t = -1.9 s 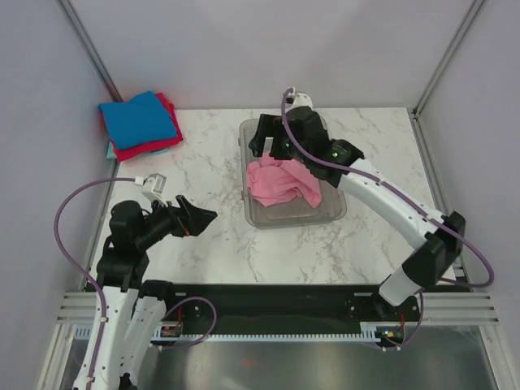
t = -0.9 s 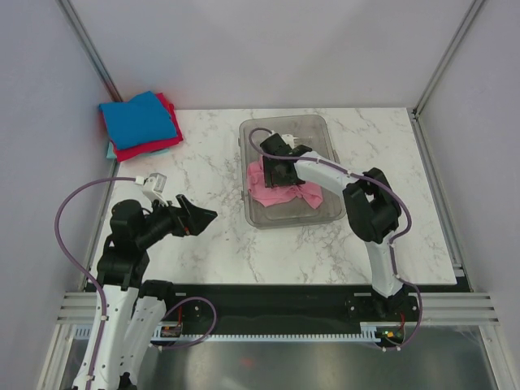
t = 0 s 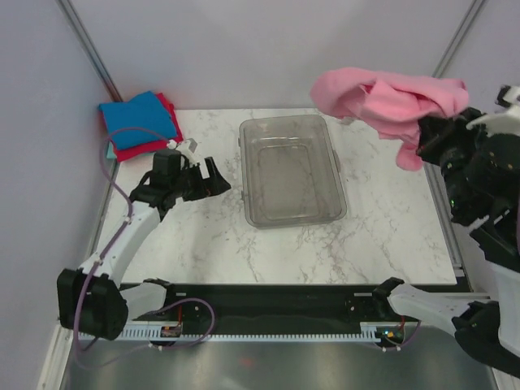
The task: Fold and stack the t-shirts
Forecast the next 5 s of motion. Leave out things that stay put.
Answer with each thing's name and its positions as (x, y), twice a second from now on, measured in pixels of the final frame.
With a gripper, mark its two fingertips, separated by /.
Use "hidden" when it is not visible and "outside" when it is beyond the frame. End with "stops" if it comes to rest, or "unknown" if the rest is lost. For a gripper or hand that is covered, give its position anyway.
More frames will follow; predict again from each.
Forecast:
pink t-shirt: (388, 106) (377, 199) (361, 201) (349, 207) (351, 212) (355, 217) (349, 218) (343, 219) (289, 147) (275, 186) (284, 202)
clear plastic bin: (292, 171) (292, 171) (244, 198) (206, 210) (201, 210) (187, 210) (138, 217) (130, 221) stops
robot's left gripper: (207, 191)/(229, 186) (238, 177)/(250, 176) (202, 194)/(205, 194) (131, 207)/(161, 202) (241, 185)/(268, 186) (252, 209)/(276, 211) (198, 217)/(223, 214) (187, 225)/(214, 221) (200, 206)/(223, 204) (204, 213)/(226, 211) (224, 223)/(245, 222)
robot's right gripper: (421, 117)/(421, 117) (391, 173)/(391, 173) (376, 184)/(376, 184) (356, 193)/(356, 193) (362, 199)/(362, 199) (368, 204)/(368, 204) (359, 206)/(359, 206) (350, 207)/(350, 207) (308, 128)/(311, 127) (341, 213)/(369, 223) (330, 229)/(354, 239)

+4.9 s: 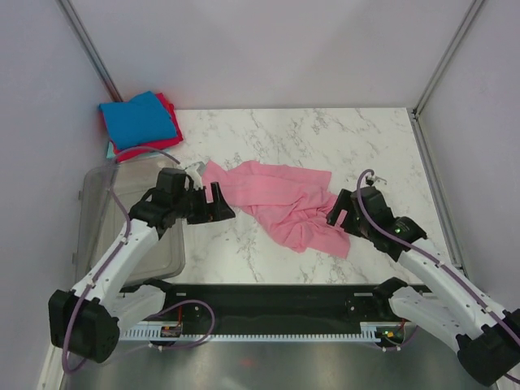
pink t-shirt: (284, 202) (284, 202) (293, 192) (304, 178) (312, 181) (321, 179) (329, 175) (291, 173) (290, 187) (298, 196) (299, 196)
robot's left gripper: (214, 217)/(234, 214) (238, 228)/(259, 227) (237, 225)/(257, 224) (220, 201)/(243, 202) (226, 224)/(249, 224) (240, 205)/(263, 203) (247, 182)/(247, 182) (225, 80)/(228, 80) (222, 192)/(242, 193) (221, 240)/(238, 240) (240, 243)/(250, 242)
robot's right gripper: (328, 216)/(353, 226) (337, 248)/(353, 257) (339, 248)/(339, 248) (372, 121)/(372, 121) (373, 168)/(373, 168) (393, 106)/(393, 106) (399, 117)/(399, 117) (433, 123)/(433, 123) (391, 161)/(391, 161) (385, 169)/(385, 169) (386, 173)/(386, 173)

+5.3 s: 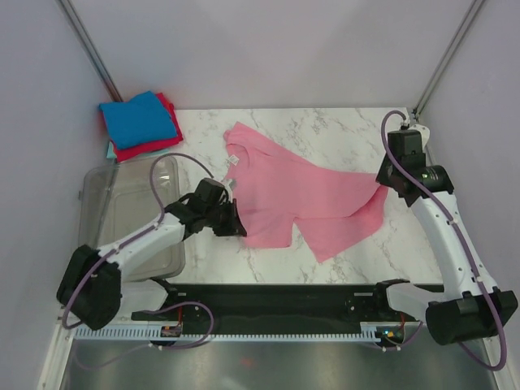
pink t-shirt: (299, 196) (303, 205) (265, 222) (289, 205) (301, 165) (302, 154) (302, 154) (302, 155) (301, 160) stops
robot's left gripper: (246, 233)/(246, 233) (190, 147)/(190, 147) (119, 143)/(119, 143) (212, 59)/(222, 59) (211, 129)/(233, 126) (248, 222)/(269, 224) (272, 240)/(291, 240) (267, 233)/(267, 233) (234, 224)/(234, 224) (235, 233)/(235, 233) (237, 231)/(237, 231)
robot's right gripper: (387, 176)/(387, 176) (438, 163)/(438, 163) outside (388, 113)/(401, 117) (379, 127)/(409, 137) (356, 182)/(382, 191) (354, 182)/(379, 192) (358, 184)/(383, 195) (381, 205)/(399, 221) (400, 193)/(411, 209) (401, 200)/(402, 200)

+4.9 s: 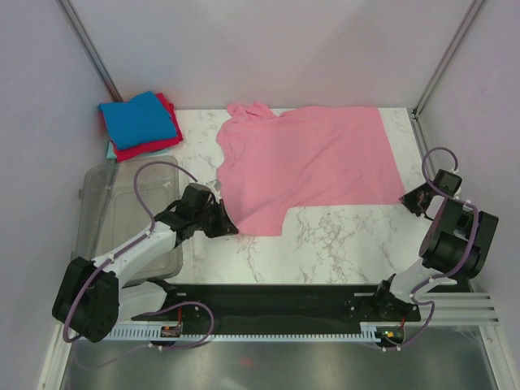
pink t-shirt: (301, 162) (301, 167) (301, 178) (303, 174) (304, 166) (304, 164) (304, 164) (304, 164) (304, 164) (304, 165) (305, 179)
robot's left gripper: (237, 231)/(237, 231) (232, 227)/(232, 227) (225, 236)/(225, 236) (237, 193)/(237, 193) (236, 155)/(236, 155) (232, 153)/(236, 152) (212, 176)/(228, 171) (215, 210)/(229, 203) (215, 210)/(227, 202) (220, 198)/(220, 198) (212, 210)/(212, 210)
robot's right gripper: (401, 199)/(403, 201) (404, 201)/(404, 201) (412, 209)/(412, 209) (410, 204)/(410, 204) (403, 187)/(403, 187) (397, 174)/(399, 177) (399, 165)/(412, 183) (396, 201)/(404, 214) (398, 200)/(400, 204) (399, 202)/(399, 202) (411, 212)/(411, 212)

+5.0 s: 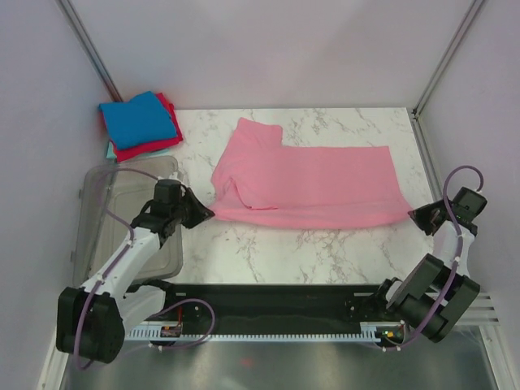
pink t-shirt: (305, 180) (307, 195) stops
robot's left gripper: (212, 213)/(212, 213) (198, 216)/(216, 205) (225, 123)/(240, 118) (235, 128)/(246, 123) (240, 126)/(248, 122) (235, 128)/(247, 122) (234, 133)/(250, 128) (230, 137)/(251, 136) (227, 131)/(244, 131) (231, 137)/(249, 137) (242, 139)/(242, 139)
robot's right gripper: (411, 214)/(411, 214) (414, 210)/(422, 236) (384, 187)/(399, 208) (368, 185)/(387, 202) (369, 184)/(388, 201) (369, 182)/(389, 199) (369, 182)/(388, 198) (367, 181)/(387, 197) stops

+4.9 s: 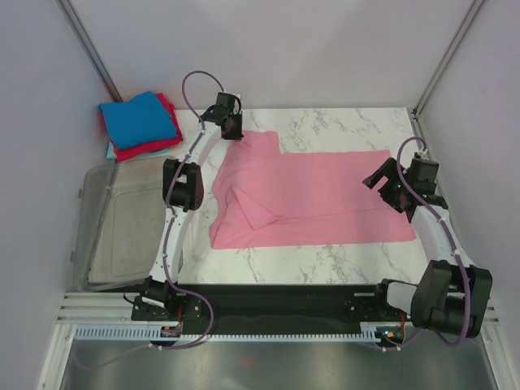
pink t-shirt: (306, 194) (306, 194) (306, 194) (306, 194) (306, 194) (306, 194) (306, 194) (306, 194) (307, 195) (307, 198) (309, 210)
robot's left gripper: (241, 139)/(241, 139) (230, 138)/(250, 138) (228, 130)/(247, 129) (245, 138)/(247, 138) (248, 138)/(248, 138) (250, 139)/(250, 139) (250, 139)/(250, 139) (250, 140)/(250, 140) (248, 141)/(248, 141) (245, 145)/(245, 145) (240, 181)/(240, 181)
robot's right gripper: (365, 181)/(384, 197) (375, 152)/(394, 168) (373, 154)/(391, 171) (371, 157)/(389, 173) (380, 148)/(397, 160) (385, 143)/(397, 151) (388, 145)/(393, 149) (388, 148)/(392, 151) (385, 155)/(385, 155) (386, 159)/(386, 159) (406, 187)/(406, 187)

